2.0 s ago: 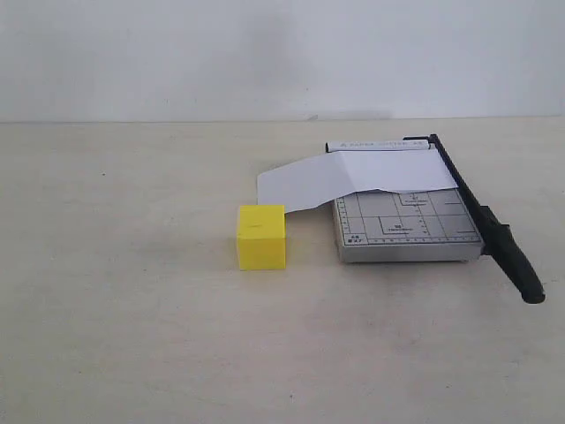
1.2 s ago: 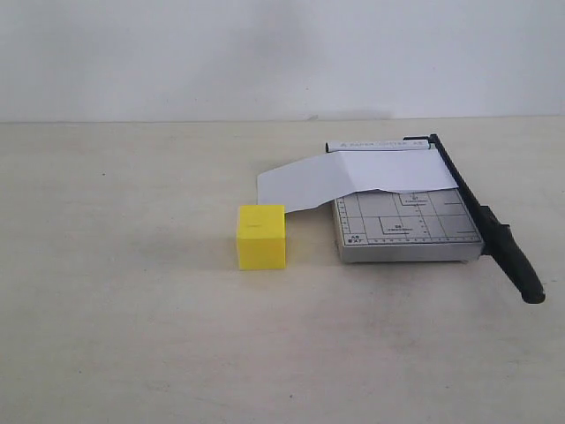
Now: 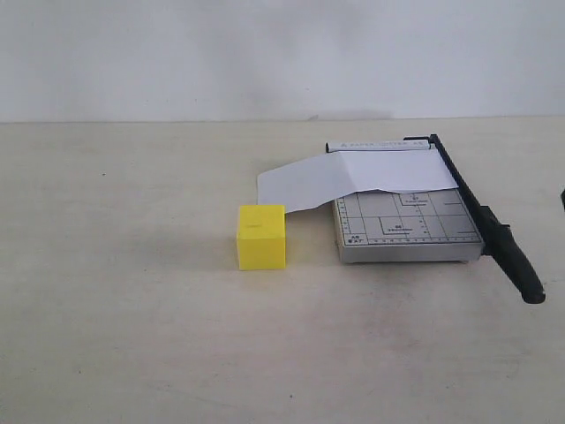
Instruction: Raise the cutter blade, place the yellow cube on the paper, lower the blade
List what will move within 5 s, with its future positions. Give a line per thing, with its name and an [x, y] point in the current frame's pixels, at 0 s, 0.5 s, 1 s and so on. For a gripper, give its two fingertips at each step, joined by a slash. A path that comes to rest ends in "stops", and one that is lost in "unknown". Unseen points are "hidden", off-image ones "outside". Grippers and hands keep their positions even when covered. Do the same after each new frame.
black cutter blade arm: [493, 230] [493, 230] [493, 230] [494, 229] [495, 227] [502, 183] [503, 170] stops
right gripper: outside [499, 273]/[563, 264] [501, 280]/[556, 271] [506, 289]/[546, 280] [510, 284]/[547, 276] [524, 215]/[556, 220] [505, 163]/[562, 157] outside outside outside outside

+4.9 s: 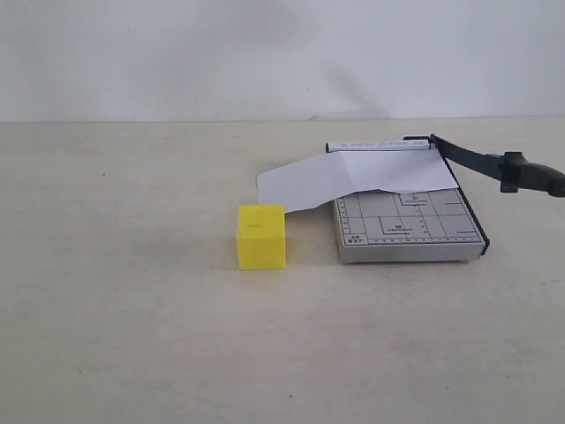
left gripper: outside outside outside outside [83, 157]/[99, 144] [331, 193]/[322, 159] [413, 197]/[397, 154] [417, 194]/[392, 154] [415, 196]/[385, 158] [403, 202]/[375, 164] [395, 191]/[369, 157]

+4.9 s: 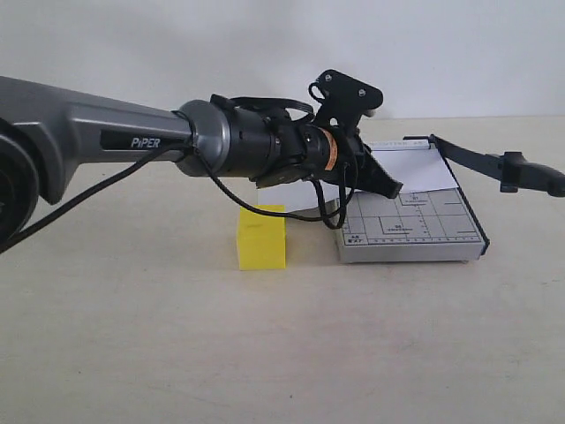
white paper strip: [357, 178] [357, 178] [357, 178] [358, 178] [360, 178] [366, 183] [370, 185] [375, 187] [382, 195] [389, 200] [394, 199]
left gripper: [396, 191]/[370, 156] [392, 193]/[366, 159] [387, 196]/[363, 161] [385, 203]/[361, 167] [388, 206]/[364, 171] [405, 217]/[382, 180] [414, 224]/[391, 186] [420, 230]/[397, 190] [424, 244]/[402, 199] [428, 250]/[406, 205] [435, 247]/[411, 204]

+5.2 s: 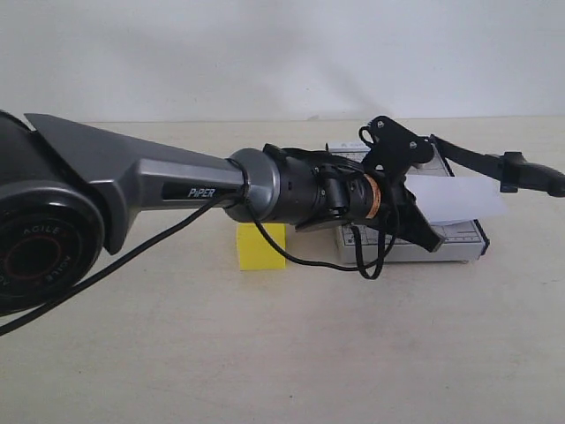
yellow cube: [261, 237] [261, 237] [261, 237] [261, 237] [261, 237] [261, 237] [261, 237] [261, 237] [261, 237] [261, 237] [274, 209]
left gripper: [439, 245]/[413, 203] [441, 237]/[413, 195] [428, 197]/[398, 152] [318, 185]/[305, 129] [274, 192]/[266, 153] [290, 197]/[278, 182] [305, 197]/[291, 198] [321, 198]/[305, 213] [318, 206]/[301, 223] [310, 215]/[293, 232] [326, 190]/[302, 205]

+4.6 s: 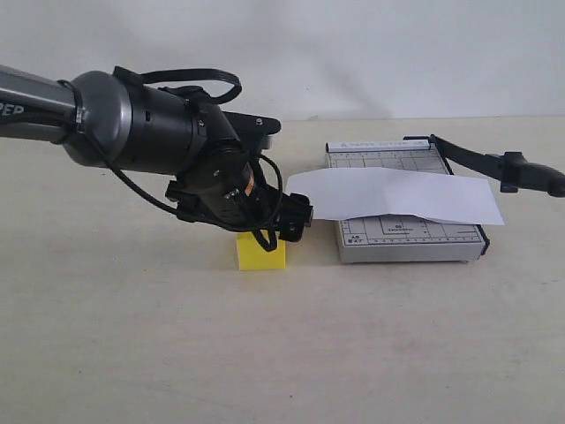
yellow cube: [261, 237] [278, 202] [294, 167] [344, 175] [377, 184] [390, 183] [385, 163] [382, 181] stops
left gripper: [309, 217]/[291, 233] [330, 184]/[304, 197] [352, 150]/[317, 162] [406, 157]/[368, 169] [445, 173]/[405, 181] [458, 179]/[418, 184] [447, 155]/[412, 163] [443, 178]/[410, 182] stops

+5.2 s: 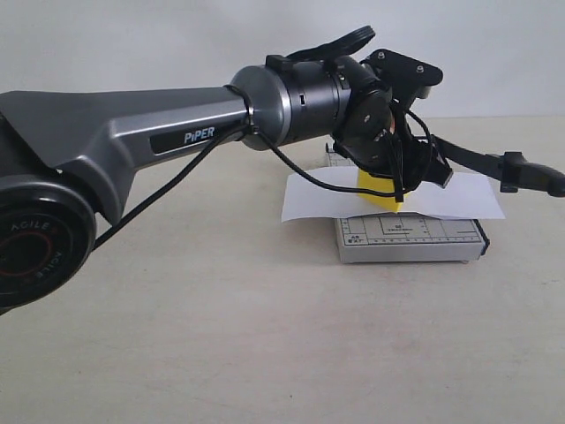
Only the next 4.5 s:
left gripper: [447, 178]/[413, 183] [447, 178]/[412, 185] [447, 179]/[417, 189] [459, 78]/[420, 99] [311, 83]/[275, 84] [122, 113]/[94, 88] outside outside outside outside

